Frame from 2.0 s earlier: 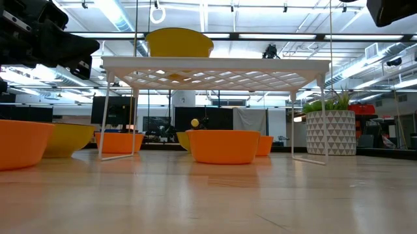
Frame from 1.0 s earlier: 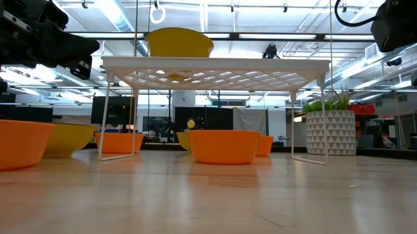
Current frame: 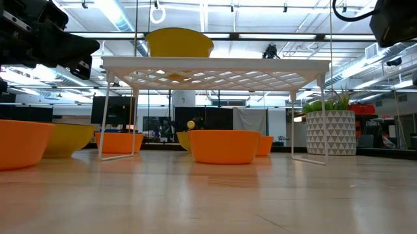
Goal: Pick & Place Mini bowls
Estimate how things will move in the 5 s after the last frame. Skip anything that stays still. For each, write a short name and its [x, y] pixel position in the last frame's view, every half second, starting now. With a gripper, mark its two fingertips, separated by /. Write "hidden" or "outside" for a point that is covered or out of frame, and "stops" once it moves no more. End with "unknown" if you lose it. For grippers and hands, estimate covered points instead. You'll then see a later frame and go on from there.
yellow mini bowl: hidden hidden hidden [396, 41] [352, 4] [322, 1] hidden hidden hidden hidden hidden
robot's right gripper: outside outside outside [412, 18]/[412, 18] outside outside outside outside outside outside outside

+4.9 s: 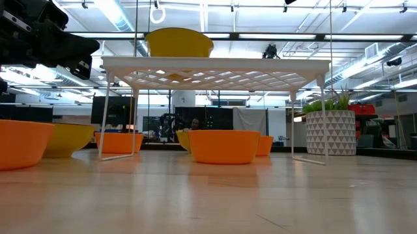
yellow mini bowl: hidden [208, 1] hidden hidden [184, 4] [184, 5] [182, 9] [181, 11] [180, 11] [177, 10] [188, 11]
robot's right gripper: outside outside outside outside [210, 3]/[210, 3] [209, 4]/[209, 4] [205, 14]/[205, 14] [206, 15]/[206, 15] [205, 15]/[205, 15] [202, 13]/[202, 13] [213, 14]/[213, 14]

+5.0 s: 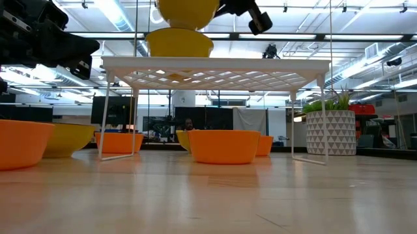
yellow mini bowl: [188, 11] [190, 14] [186, 20] [184, 23] [181, 26] [179, 33] [179, 33] [179, 37] stops
robot's right gripper: [213, 14]/[213, 14] [214, 20]/[214, 20] [211, 30]/[211, 30] [210, 34]/[210, 34] [206, 38]/[206, 38] [205, 42]/[205, 42] [206, 43]/[206, 43] [204, 41]/[206, 45] [203, 39]/[211, 49] [205, 29]/[213, 41] [205, 20]/[208, 28]

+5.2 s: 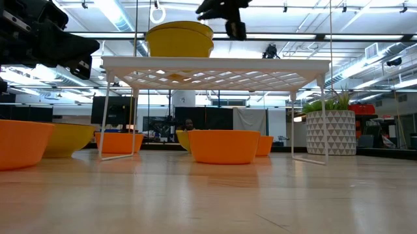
robot's right gripper: [197, 12]/[198, 16] [192, 4]/[192, 4] [187, 4]/[187, 4] [196, 24]/[196, 24] [200, 33]/[200, 33] [204, 39]/[204, 39] [205, 41]/[205, 41] [206, 39]/[206, 39] [217, 16]/[217, 16] [225, 10]/[225, 10] outside

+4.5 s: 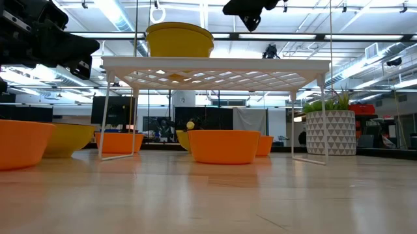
robot's right gripper: [225, 10]/[225, 10] outside outside outside outside outside outside [278, 55]/[278, 55] [277, 81]/[277, 81] [255, 106]/[254, 105] [243, 131]/[240, 119]

